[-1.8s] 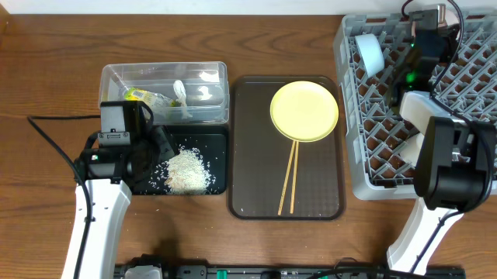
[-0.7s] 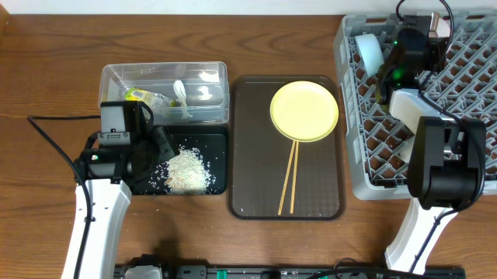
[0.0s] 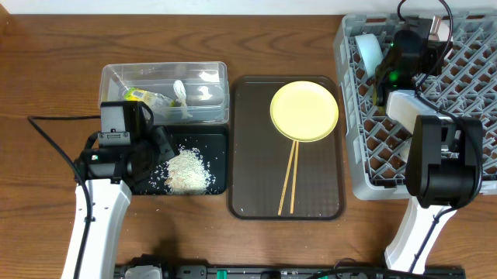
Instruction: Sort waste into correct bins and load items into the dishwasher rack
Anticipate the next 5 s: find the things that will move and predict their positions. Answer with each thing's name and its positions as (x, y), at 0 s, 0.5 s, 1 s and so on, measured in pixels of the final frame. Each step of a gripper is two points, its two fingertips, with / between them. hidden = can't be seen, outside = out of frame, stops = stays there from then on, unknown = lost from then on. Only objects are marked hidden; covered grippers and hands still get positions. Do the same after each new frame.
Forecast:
pink bowl: (438, 37) (439, 37) (438, 37) (440, 33) (441, 35) (440, 38) (420, 48) (412, 54) stops
right gripper: (429, 37)/(439, 40) (430, 37)/(439, 40) (429, 37)/(438, 40) (431, 34)/(440, 38) (431, 36)/(441, 40) (431, 38)/(440, 42) (408, 47)/(417, 51) (393, 50)/(408, 54) (356, 74)/(363, 89) (315, 105)/(314, 128) (315, 117)/(310, 126)

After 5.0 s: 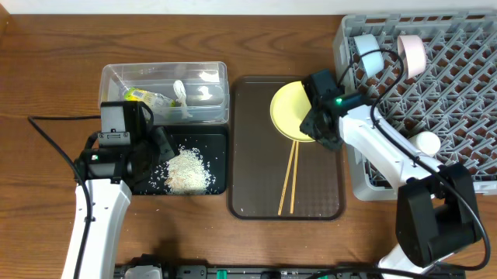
yellow plate: (304, 111) (301, 107) (298, 104) (296, 100) (331, 100) (367, 100) (396, 100) stops
wooden chopstick: (295, 171) (295, 172) (296, 172) (296, 173) (296, 173) (296, 173) (296, 173) (296, 173) (296, 173) (308, 161) (340, 133)
wooden chopstick: (288, 173) (289, 172) (290, 170) (291, 169) (291, 169) (291, 169) (291, 169) (291, 169) (286, 168) (275, 165) (266, 163)
right gripper: (315, 117)/(310, 126) (318, 112)/(313, 121) (321, 107)/(316, 116) (324, 102)/(319, 111) (352, 102)/(349, 111) (380, 101)/(379, 110) (392, 102)/(396, 112) (334, 126)/(349, 134) (292, 159)/(306, 160) (307, 150)/(313, 150) (338, 121)/(344, 121)

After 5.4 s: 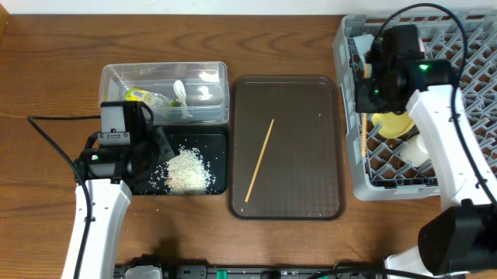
wooden chopstick: (365, 110) (363, 99) hidden hidden hidden hidden hidden hidden hidden hidden hidden
wooden chopstick: (259, 160) (259, 160) (259, 160) (260, 160) (272, 157) (317, 137) (361, 113) (365, 119) (366, 131) stops
left gripper: (148, 133)/(169, 149) (148, 133)/(169, 149) (148, 133)/(169, 149) (146, 135)/(168, 149) (144, 136)/(165, 150) (144, 136)/(165, 150) (144, 137)/(167, 150) (142, 141)/(174, 150) (137, 154)/(180, 155) (131, 167)/(175, 166) (128, 174)/(171, 174)
right gripper: (363, 98)/(368, 98) (356, 95)/(364, 96) (314, 107)/(329, 108) (264, 140)/(276, 140) (271, 149)/(276, 150) (315, 127)/(320, 127) (359, 103)/(364, 103) (359, 98)/(371, 99) (356, 97)/(377, 99) (359, 132)/(393, 132) (363, 167)/(408, 167)

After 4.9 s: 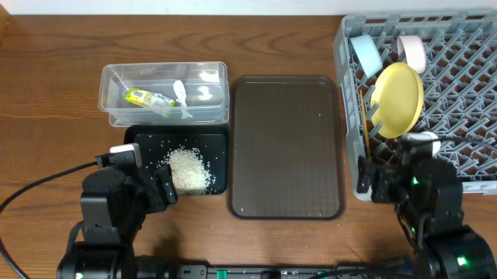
left gripper: (128, 174)/(171, 174) (128, 174)/(171, 174) (128, 174)/(171, 174) (128, 174)/(171, 174) (128, 174)/(171, 174) (128, 174)/(171, 174) (124, 180)/(168, 178) (123, 174)/(166, 171) (127, 155)/(168, 152) (127, 157)/(173, 155) (127, 157)/(173, 155)
right gripper: (362, 161)/(407, 161) (364, 168)/(410, 168) (364, 164)/(412, 163) (373, 155)/(424, 153) (364, 157)/(414, 154) (360, 159)/(408, 155) stops

